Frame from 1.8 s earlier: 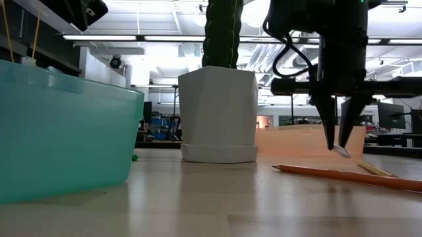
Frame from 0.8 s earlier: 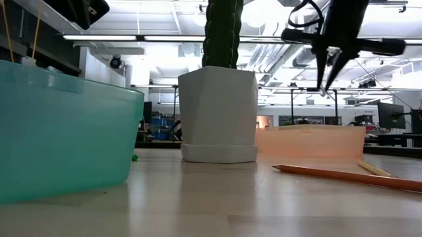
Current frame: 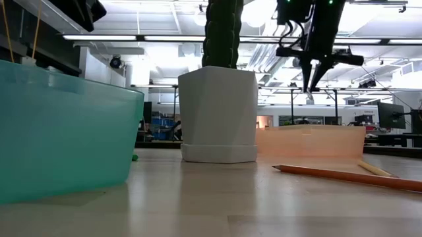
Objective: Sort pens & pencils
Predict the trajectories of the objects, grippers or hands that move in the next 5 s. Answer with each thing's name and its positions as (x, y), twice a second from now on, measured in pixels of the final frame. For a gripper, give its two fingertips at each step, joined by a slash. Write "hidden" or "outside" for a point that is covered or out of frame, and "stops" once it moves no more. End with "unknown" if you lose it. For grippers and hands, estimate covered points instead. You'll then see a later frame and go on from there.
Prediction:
white pen: (309, 95) (304, 109) (299, 123) hidden hidden hidden hidden hidden hidden hidden hidden
robot's left gripper: (92, 31)/(84, 25) (93, 32)/(87, 26) (95, 33)/(89, 27) (96, 34)/(92, 28) (98, 36)/(94, 31) (118, 47)/(115, 42) (124, 41)/(118, 35) (131, 24)/(129, 15) (131, 35)/(131, 26) (124, 46)/(124, 38) (125, 49)/(126, 42)
robot's right gripper: (307, 93)/(308, 93) (305, 102)/(306, 102) (295, 124)/(296, 124) (291, 126)/(297, 127) (284, 116)/(290, 118) (264, 83)/(268, 86) (255, 74)/(259, 78) (249, 84)/(253, 87) (249, 100)/(254, 103) (237, 105)/(242, 107) (222, 107)/(227, 109)

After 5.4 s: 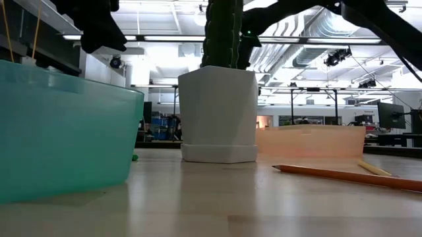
robot's right gripper: (220, 108)/(225, 110) (215, 119)/(221, 121) (208, 122)/(214, 125) (212, 135)/(220, 137) (215, 141)/(222, 143) (216, 144)/(224, 145) (215, 144)/(223, 146) (220, 149)/(228, 150) (218, 149)/(225, 150) (223, 149)/(230, 150) (226, 149)/(231, 150)

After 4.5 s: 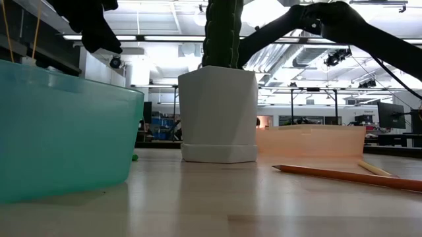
robot's right gripper: (223, 149)/(230, 150) (226, 149)/(231, 150) (225, 149)/(228, 150) (217, 142)/(220, 143) (217, 124)/(220, 124) (224, 122)/(227, 122) (219, 120)/(222, 121) (215, 128)/(218, 129) (215, 133)/(219, 133) (216, 140)/(219, 141) (214, 140)/(217, 141)

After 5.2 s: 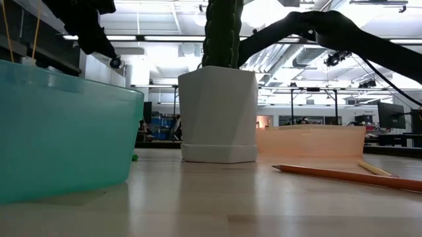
robot's left gripper: (115, 58)/(114, 53) (114, 59)/(112, 54) (114, 59)/(112, 54) (114, 58)/(112, 54) (125, 60)/(123, 55) (144, 72)/(142, 66) (147, 70)/(145, 65) (147, 70)/(144, 65) (141, 73)/(139, 67) stops
robot's right gripper: (215, 145)/(219, 146) (209, 143)/(216, 145) (203, 141)/(210, 143) (210, 143)/(217, 145) (207, 142)/(214, 144) (207, 142)/(214, 144) (207, 142)/(215, 144) (195, 138)/(202, 141) (177, 127)/(184, 132) (181, 125)/(186, 129) (174, 113)/(178, 117)

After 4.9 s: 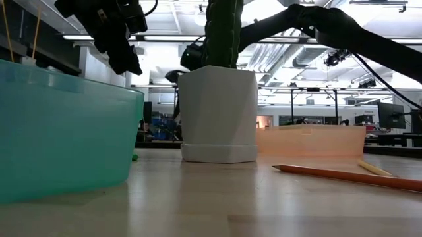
robot's right gripper: (176, 117)/(181, 121) (167, 103)/(171, 108) (166, 102)/(170, 107) (195, 124)/(201, 127) (203, 139)/(209, 141) (205, 139)/(211, 141) (208, 142)/(215, 144) (210, 143)/(216, 144) (208, 142)/(214, 144) (203, 140)/(209, 143) (194, 135)/(200, 139)

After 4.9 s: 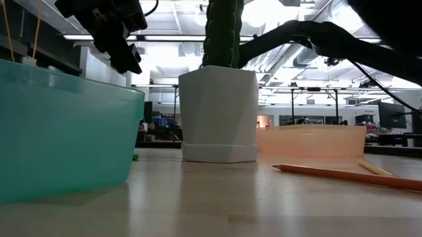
robot's left gripper: (140, 73)/(137, 67) (138, 74)/(135, 68) (133, 77)/(129, 71) (133, 77)/(129, 71) (142, 71)/(138, 65) (163, 80)/(163, 75) (194, 80)/(195, 76) (192, 105)/(194, 102) (192, 104)/(193, 104) (199, 116)/(199, 116) (202, 119)/(202, 119)
robot's right gripper: (202, 139)/(208, 142) (192, 136)/(197, 138) (177, 129)/(182, 133) (192, 108)/(197, 109) (219, 80)/(224, 82) (233, 34)/(237, 36) (245, 41)/(248, 42) (252, 46)/(255, 47) (253, 47)/(256, 49) (252, 47)/(255, 48) (248, 53)/(251, 55)

